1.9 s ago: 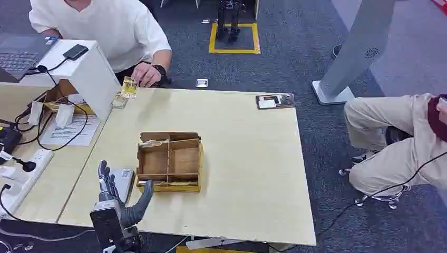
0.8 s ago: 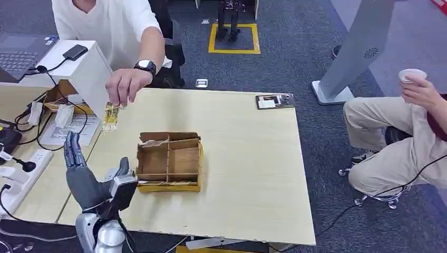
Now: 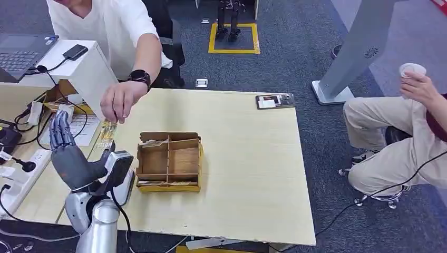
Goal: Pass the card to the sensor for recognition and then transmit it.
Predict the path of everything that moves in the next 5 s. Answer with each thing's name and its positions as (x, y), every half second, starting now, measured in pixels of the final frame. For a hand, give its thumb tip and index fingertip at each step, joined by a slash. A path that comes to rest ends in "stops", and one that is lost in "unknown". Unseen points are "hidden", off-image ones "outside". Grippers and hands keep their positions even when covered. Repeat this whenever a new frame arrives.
yellow printed card: (107, 133) (98, 130) (99, 125) (100, 124) (90, 135) (95, 152) (105, 161) (109, 165) (110, 170) (110, 180) (108, 183)
divided cardboard box: (170, 162) (170, 162) (170, 162) (170, 162) (170, 162) (170, 162) (170, 162) (172, 163) (177, 165) (180, 166) (182, 167)
pale printed card: (153, 144) (153, 144) (153, 144) (153, 144) (153, 144) (153, 144) (153, 144) (156, 145) (161, 146) (165, 147) (167, 147)
yellow printed card: (152, 183) (152, 183) (152, 183) (152, 183) (152, 183) (152, 183) (152, 183) (154, 184) (159, 186) (162, 187) (163, 187)
yellow printed card: (183, 184) (183, 184) (183, 184) (183, 184) (183, 184) (183, 184) (183, 184) (185, 185) (188, 187) (191, 189) (192, 190)
white cup: (413, 73) (417, 70) (419, 83) (423, 106) (410, 122) (403, 128) (402, 127) (401, 130) (397, 139) (392, 147) (401, 137)
robot hand: (112, 142)/(66, 112) (97, 135)/(84, 128) (97, 128)/(84, 125) (98, 126)/(84, 124) (88, 138)/(75, 135) (95, 154)/(83, 150) (107, 164)/(96, 159) (112, 167)/(103, 161) (114, 172)/(105, 166) (116, 182)/(108, 176) (112, 187)/(104, 181)
human hand on the left: (107, 114)/(113, 122) (109, 116)/(106, 123) (151, 103)/(154, 110) (160, 98)/(165, 106) (160, 98)/(165, 106) (160, 98)/(165, 106) (146, 106)/(149, 114) (132, 126)/(135, 134) (128, 149)/(135, 157) (118, 162)/(129, 169) (115, 154)/(124, 159)
human hand on the right: (423, 73)/(405, 72) (428, 72)/(411, 70) (431, 84)/(414, 84) (433, 106)/(417, 107) (419, 119)/(403, 124) (412, 124)/(396, 130) (411, 123)/(395, 129) (408, 125)/(393, 132) (403, 133)/(390, 142) (397, 140)/(385, 150) (406, 131)/(394, 140)

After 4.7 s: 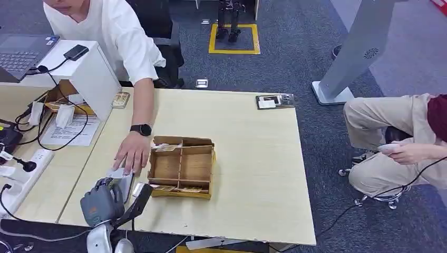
yellow printed card: (110, 184) (106, 183) (101, 181) (96, 175) (88, 150) (87, 118) (88, 102) (145, 86) hidden hidden (138, 101)
white cup: (390, 150) (409, 129) (428, 108) (440, 88) (421, 70) (401, 58) (410, 57) (446, 65) hidden hidden (444, 74)
robot hand: (117, 186)/(110, 180) (109, 187)/(101, 181) (101, 188)/(92, 183) (93, 183)/(84, 179) (89, 155)/(79, 154) (88, 123)/(77, 120) (91, 110)/(77, 102) (122, 112)/(72, 92) (122, 126)/(65, 103) (133, 142)/(93, 115) (151, 152)/(139, 117)
human hand on the left: (115, 168)/(126, 173) (115, 144)/(123, 150) (115, 121)/(119, 126) (111, 101)/(114, 108) (92, 95)/(102, 109) (93, 105)/(97, 117) (102, 98)/(103, 101) (138, 78)/(145, 86) (135, 78)/(147, 84) (132, 84)/(141, 93) (124, 92)/(125, 102)
human hand on the right: (395, 143)/(383, 153) (413, 124)/(401, 132) (430, 105)/(420, 110) (441, 86)/(430, 89) (430, 66)/(410, 70) (411, 54)/(390, 59) (421, 53)/(397, 57) (446, 64)/(439, 71) outside outside (445, 66)/(437, 76)

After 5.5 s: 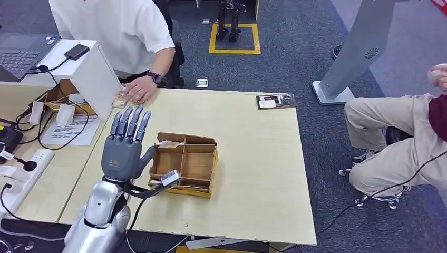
pale printed card: (169, 145) (169, 145) (169, 145) (169, 144) (172, 165) stops
white cup: (439, 76) (436, 80) (437, 80) (437, 83) (439, 90) (438, 87) (441, 81) (445, 84) (446, 92) hidden hidden
robot hand: (153, 147)/(149, 112) (158, 152)/(168, 115) (154, 159)/(165, 124) (155, 153)/(160, 136) (156, 161)/(161, 151) (159, 170)/(165, 159) (161, 172)/(165, 149) (161, 169)/(159, 132) (154, 172)/(148, 136) (156, 190)/(158, 155) (161, 204)/(171, 169)
human hand on the left: (122, 86)/(124, 97) (145, 106)/(149, 115) (145, 108)/(148, 116) (145, 109)/(148, 116) (145, 109)/(148, 116) (145, 109)/(148, 116) (145, 110)/(148, 116) (145, 110)/(148, 116) (150, 118)/(156, 122) (159, 133)/(170, 133) (159, 137)/(169, 136)
human hand on the right: (441, 66)/(431, 70) (439, 68)/(427, 72) (441, 68)/(428, 72) (439, 71)/(427, 77) (438, 75)/(425, 80) (437, 72)/(425, 76) (444, 71)/(434, 73) (446, 78)/(440, 84) (446, 87)/(441, 92) outside outside

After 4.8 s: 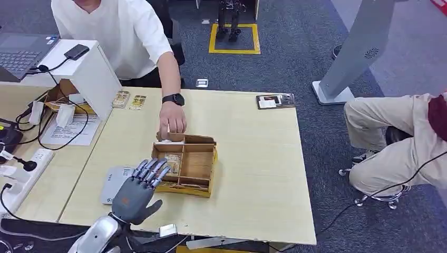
pale printed card: (172, 164) (172, 164) (172, 164) (172, 164) (172, 164) (172, 164) (172, 164) (168, 172) (166, 177) stops
yellow printed card: (163, 184) (163, 184) hidden hidden hidden (163, 184) (163, 184) (163, 183) (163, 182) (164, 175) (161, 164)
white cup: hidden (441, 94) (431, 94) (423, 95) (424, 97) (425, 99) (430, 100) (432, 100) (434, 98) (439, 88) (435, 76)
robot hand: (161, 202)/(169, 168) (162, 206)/(174, 171) (167, 200)/(178, 165) (172, 196)/(182, 161) (172, 196)/(181, 160) (168, 194)/(176, 158) (164, 194)/(172, 159) (164, 190)/(170, 172) (163, 186)/(168, 178) (162, 177)/(163, 170) (155, 163)/(153, 157)
human hand on the left: (163, 138)/(172, 135) (154, 135)/(163, 137) (154, 135)/(163, 137) (154, 135)/(163, 137) (153, 138)/(163, 138) (152, 141)/(162, 138) (152, 141)/(162, 138) (153, 139)/(161, 140) (153, 138)/(161, 140) stops
human hand on the right: outside (444, 85)/(430, 90) (434, 87)/(420, 90) (427, 88)/(411, 90) (427, 89)/(411, 91) (430, 92)/(413, 93) (434, 92)/(418, 97) (436, 92)/(419, 97) (438, 90)/(422, 93) (442, 82)/(430, 84) (438, 72)/(427, 75)

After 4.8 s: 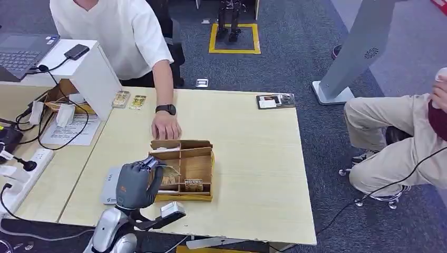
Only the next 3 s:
yellow printed card: (165, 168) (155, 156) (145, 144) (124, 116) (109, 102) (123, 104) (138, 99)
white cup: (444, 81) (421, 68) (398, 55) (381, 64) (381, 70) (400, 71) (437, 65)
robot hand: (160, 168)/(157, 162) (147, 157)/(147, 150) (135, 146)/(136, 138) (117, 120)/(112, 113) (103, 109)/(94, 102) (113, 114)/(92, 101) (129, 125)/(85, 101)
human hand on the left: (154, 138)/(162, 140) (152, 132)/(164, 138) (150, 126)/(167, 136) (140, 124)/(153, 134) (122, 103)/(124, 111) (128, 98)/(128, 105) (138, 89)/(142, 95)
human hand on the right: (446, 77)/(437, 79) (427, 64)/(412, 68) (409, 52)/(388, 57) (390, 59)/(371, 67) (391, 65)/(370, 73) (410, 66)/(389, 73) (441, 64)/(424, 65)

